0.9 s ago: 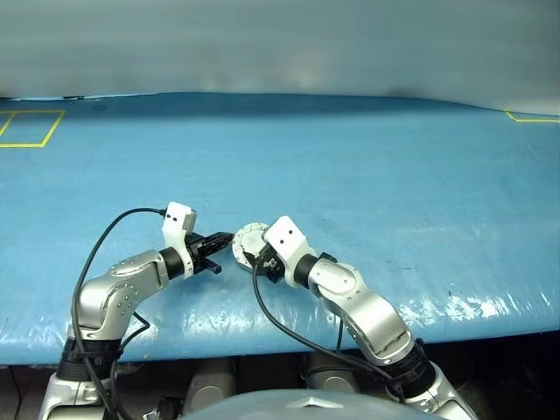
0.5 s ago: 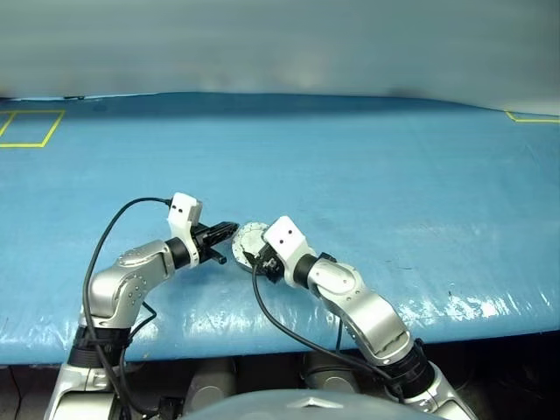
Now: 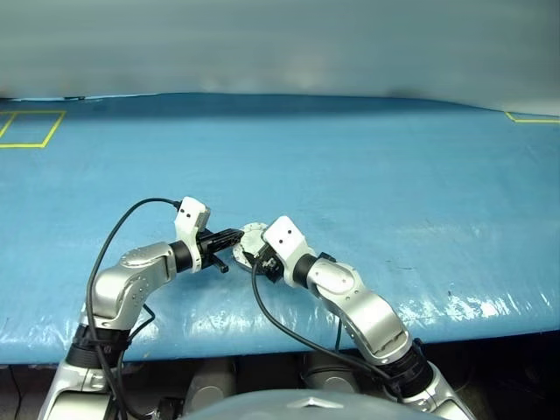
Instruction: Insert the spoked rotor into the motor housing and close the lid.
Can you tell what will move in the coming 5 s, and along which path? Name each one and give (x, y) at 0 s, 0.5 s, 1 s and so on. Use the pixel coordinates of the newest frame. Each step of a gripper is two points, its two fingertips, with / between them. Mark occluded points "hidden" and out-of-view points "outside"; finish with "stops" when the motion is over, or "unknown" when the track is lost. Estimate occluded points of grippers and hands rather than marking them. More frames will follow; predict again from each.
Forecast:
round silver motor housing with lid: (255, 247) (261, 248) (262, 249) (262, 249) (262, 249) (259, 248) (257, 248) (257, 248) (257, 245) (264, 220) (254, 201)
left gripper: (241, 231)/(244, 233) (244, 232)/(248, 234) (245, 231)/(248, 234) (245, 231)/(248, 234) (245, 231)/(248, 234) (243, 231)/(246, 233) (242, 230)/(244, 233) (241, 231)/(244, 233) (234, 215)/(233, 220) (217, 205)/(218, 222) (219, 203)/(222, 225)
right gripper: (243, 251)/(270, 234) (248, 260)/(276, 234) (268, 262)/(296, 246) (270, 254)/(285, 256) (262, 249)/(269, 262) (262, 251)/(266, 265) (263, 254)/(267, 267) (262, 257)/(266, 268) (262, 255)/(267, 266) (268, 230)/(272, 242) (259, 214)/(263, 225)

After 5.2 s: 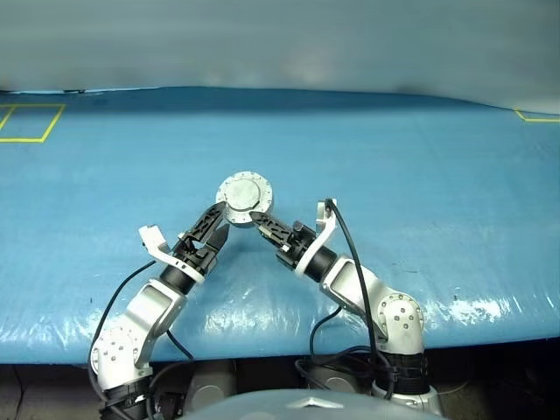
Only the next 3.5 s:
round silver motor housing with lid: (245, 199) (238, 211) (230, 208) (214, 179) (214, 165) (200, 173) (205, 174) (209, 172)
left gripper: (225, 201)/(229, 223) (234, 196)/(235, 223) (232, 194)/(231, 216) (215, 165)/(216, 182) (217, 152)/(218, 167) (198, 173)/(204, 182) (165, 227)/(194, 223) (160, 233)/(196, 240)
right gripper: (250, 213)/(255, 224) (245, 225)/(250, 236) (249, 229)/(259, 237) (269, 236)/(298, 229) (278, 239)/(311, 226) (275, 245)/(309, 233) (277, 246)/(311, 233) (287, 242)/(321, 229)

